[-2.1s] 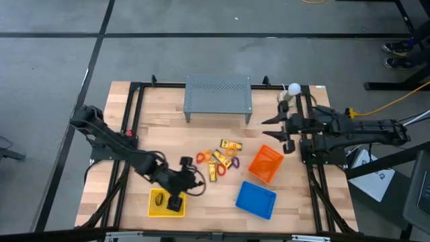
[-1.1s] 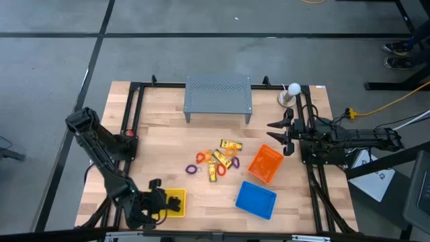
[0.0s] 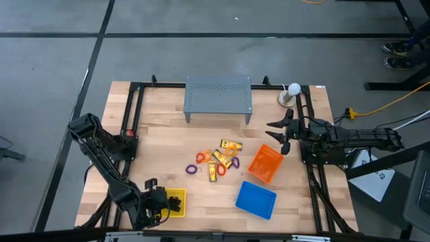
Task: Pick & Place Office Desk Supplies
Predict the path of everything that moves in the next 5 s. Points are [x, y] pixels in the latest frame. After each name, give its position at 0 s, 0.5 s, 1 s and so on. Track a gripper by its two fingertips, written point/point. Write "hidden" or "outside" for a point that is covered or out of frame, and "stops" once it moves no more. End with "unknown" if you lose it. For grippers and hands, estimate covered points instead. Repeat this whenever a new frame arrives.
robot's left gripper: [165, 203]/[165, 209] [172, 198]/[171, 206] [184, 173]/[184, 179] [199, 166]/[199, 173] [205, 155]/[205, 161] [207, 161]/[206, 167] [210, 168]/[209, 174] [210, 163]/[207, 168] [216, 167]/[211, 170] [213, 177]/[208, 180] [215, 178]/[212, 179]
robot's right gripper: [265, 131]/[267, 125] [265, 131]/[267, 125] [266, 128]/[267, 122] [262, 124]/[265, 118] [251, 124]/[254, 118] [241, 127]/[244, 120] [240, 126]/[243, 120] [239, 127]/[242, 121] [239, 130]/[242, 124] [240, 133]/[242, 127] [236, 131]/[238, 125]

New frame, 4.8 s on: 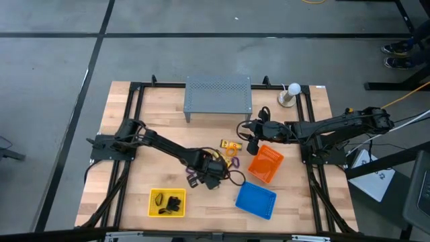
yellow glue tube: hidden hidden hidden [236, 182] [226, 186] [218, 189] hidden hidden hidden [243, 187] [248, 190]
robot's left gripper: [214, 177]/[210, 180] [220, 179]/[218, 181] [237, 183]/[236, 184] [238, 179]/[236, 181] [221, 179]/[219, 183] [222, 183]/[218, 188] [227, 187]/[223, 193] [225, 190]/[221, 196] [229, 188]/[228, 190] [242, 186]/[241, 189] [252, 191]/[251, 194]
robot's right gripper: [240, 133]/[242, 127] [235, 118]/[238, 112] [266, 93]/[271, 86] [278, 112]/[281, 104] [274, 120]/[277, 112] [273, 123]/[275, 115] [273, 123]/[274, 115] stops

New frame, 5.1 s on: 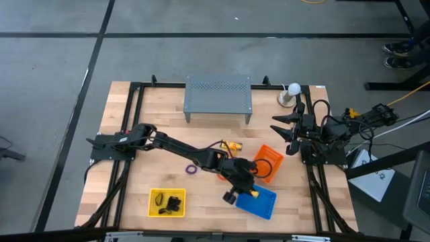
robot's left gripper: [253, 193]/[252, 195] [257, 196]/[256, 198] [256, 195]/[253, 199] [258, 191]/[253, 199] [244, 173]/[241, 181] [238, 162]/[235, 170] [229, 156]/[227, 163] [222, 154]/[219, 160] [222, 150]/[218, 155] [222, 153]/[220, 155] [219, 156]/[218, 157]
robot's right gripper: [271, 126]/[272, 118] [270, 127]/[271, 119] [270, 127]/[271, 119] [273, 125]/[274, 117] [289, 135]/[288, 126] [287, 143]/[285, 135] [279, 151]/[277, 144] [280, 152]/[277, 144] stops

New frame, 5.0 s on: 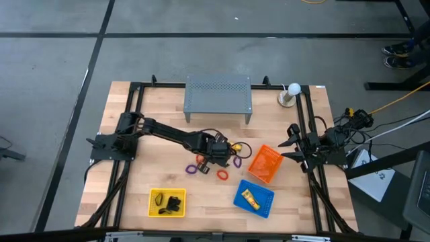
robot's left gripper: [219, 156]/[218, 157] [231, 183]/[230, 183] [245, 185]/[244, 186] [251, 186]/[251, 187] [250, 188]/[250, 189] [253, 186]/[251, 193] [244, 156]/[242, 164] [233, 129]/[233, 136] [224, 139]/[222, 146] [228, 139]/[226, 144] [225, 140]/[225, 140]

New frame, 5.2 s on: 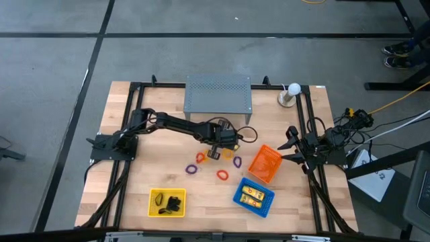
yellow glue tube: [229, 143] hidden hidden hidden hidden hidden [229, 185] [240, 192] [251, 195] stops
robot's left gripper: [224, 139]/[224, 139] [227, 141]/[225, 144] [232, 136]/[226, 144] [231, 135]/[226, 142] [229, 137]/[228, 138] [227, 138]/[226, 138] [225, 157]/[224, 158] [235, 186]/[235, 187] [245, 189]/[244, 190] stops

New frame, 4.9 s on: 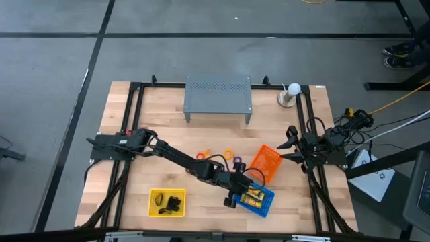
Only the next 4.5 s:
robot's left gripper: [248, 188]/[248, 189] [247, 189]/[246, 194] [251, 181]/[248, 191] [230, 157]/[228, 165] [210, 147]/[209, 155] [207, 145]/[207, 152] [193, 133]/[194, 141] stops
robot's right gripper: [280, 156]/[277, 149] [280, 156]/[277, 149] [280, 156]/[277, 149] [284, 153]/[280, 146] [264, 145]/[262, 138] [226, 144]/[225, 136] [219, 141]/[218, 134] [220, 132]/[222, 126] [225, 149]/[226, 143] [230, 151]/[232, 145]

